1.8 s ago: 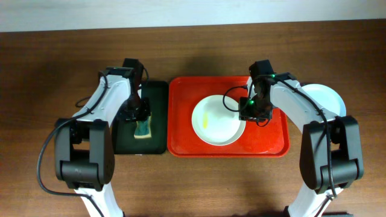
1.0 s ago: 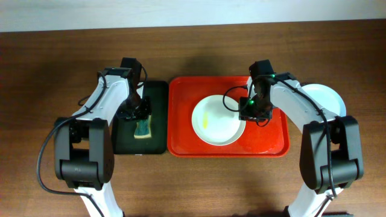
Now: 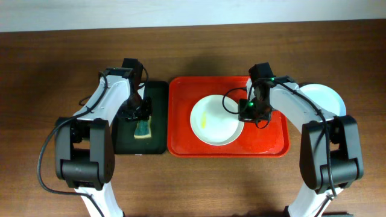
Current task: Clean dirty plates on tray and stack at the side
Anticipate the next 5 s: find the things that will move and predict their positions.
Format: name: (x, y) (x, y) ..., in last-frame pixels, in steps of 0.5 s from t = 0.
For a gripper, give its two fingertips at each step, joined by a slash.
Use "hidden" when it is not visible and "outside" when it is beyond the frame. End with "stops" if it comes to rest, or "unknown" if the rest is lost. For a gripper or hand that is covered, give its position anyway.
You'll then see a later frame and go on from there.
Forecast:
green and yellow sponge: (143, 125) (143, 125) (142, 119) (141, 114) (142, 112) (149, 113) (148, 119) (148, 114) (150, 106) (164, 107) (185, 114)
white plate: (217, 120) (217, 120) (215, 120) (213, 121) (212, 121) (206, 121) (205, 121) (205, 121) (205, 121) (203, 121) (200, 123)
robot's left gripper: (139, 121)/(147, 120) (141, 124)/(146, 124) (144, 123)/(144, 123) (142, 111)/(142, 111) (141, 108)/(141, 108) (148, 107)/(148, 107) (149, 118)/(149, 118) (150, 116)/(150, 116) (147, 99)/(147, 99) (168, 100)/(168, 100) (191, 108)/(191, 108)
robot's right gripper: (243, 120)/(243, 120) (243, 120)/(243, 120) (243, 122)/(243, 122) (234, 122)/(241, 123) (240, 124)/(240, 124) (230, 124)/(230, 124) (230, 124)/(231, 124) (229, 124)/(231, 124) (230, 124)/(230, 124) (229, 124)/(230, 124) (225, 124)/(225, 124)

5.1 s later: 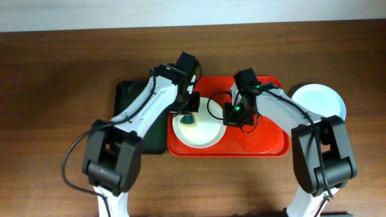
green and yellow sponge: (189, 116) (189, 116) (189, 116) (188, 119) (187, 119) (189, 121) (200, 117) (193, 121) (189, 114) (192, 111) (199, 118)
robot's left gripper: (190, 111)/(190, 111) (191, 112)/(191, 112) (190, 112)/(190, 112) (190, 116)/(190, 116) (189, 116)/(189, 116) (188, 121)/(188, 121) (198, 107)/(198, 107) (186, 121)/(186, 121) (196, 118)/(196, 118) (188, 112)/(188, 112) (199, 123)/(199, 123)

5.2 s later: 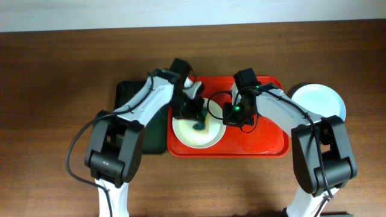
green and yellow sponge: (201, 121) (188, 113) (187, 125) (192, 117) (191, 121) (189, 125) (165, 123) (146, 121) stops
white plate: (200, 123) (200, 123) (200, 123) (200, 123) (200, 123) (200, 123) (200, 123) (200, 123) (200, 123) (201, 120) (208, 104)
robot's left gripper: (204, 117)/(204, 117) (188, 112)/(188, 112) (194, 122)/(194, 122) (191, 113)/(191, 113) (189, 120)/(189, 120) (200, 120)/(200, 120) (152, 106)/(152, 106) (146, 118)/(146, 118) (126, 96)/(144, 93) (93, 86)/(121, 73) (94, 86)/(121, 73)
robot's right gripper: (224, 123)/(225, 123) (224, 123)/(225, 123) (224, 123)/(225, 123) (225, 123)/(225, 124) (225, 124)/(225, 124) (225, 124)/(225, 124) (225, 124)/(225, 124) (225, 124)/(225, 124) (224, 125)/(226, 125) (225, 124)/(225, 124) (237, 103)/(237, 103)

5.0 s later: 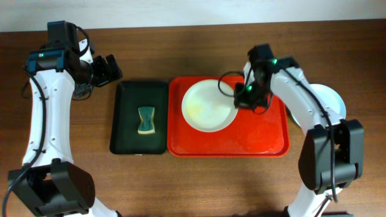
white plate: (210, 105) (187, 90) (155, 105) (137, 106) (136, 102) (139, 104) (159, 112) (191, 111) (248, 93) (321, 107) (319, 107)
robot's right gripper: (236, 107)/(236, 107) (211, 88)/(211, 88) (175, 105)/(175, 105) (153, 104)/(153, 104) (153, 97)/(153, 97) (154, 98)/(154, 98) (182, 97)/(182, 97) (219, 107)/(219, 107) (281, 91)/(281, 91) (346, 123)/(346, 123) (343, 123)/(343, 123)

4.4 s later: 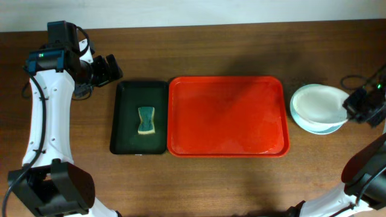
robot's right gripper: (348, 119)/(348, 119) (343, 123)/(343, 123) (334, 117)/(351, 134) (305, 108)/(320, 115) (256, 106)/(270, 105) (249, 108)/(275, 104) (249, 107)/(275, 103) (229, 102)/(257, 90) (290, 117)/(336, 103) (353, 184)/outside (313, 128)/(360, 128)

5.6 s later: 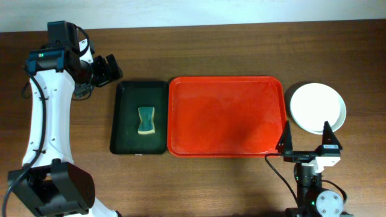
robot's left gripper: (94, 86)/(121, 73) (94, 86)/(121, 73) (94, 86)/(121, 73) (94, 86)/(121, 73) (94, 86)/(121, 73) (84, 79)/(114, 65) (45, 106)/(87, 93) (39, 183)/(84, 170) (29, 150)/(76, 146) (70, 131)/(107, 129) (93, 140)/(124, 135)
robot's right gripper: (288, 121)/(324, 122) (276, 130)/(309, 130) stops

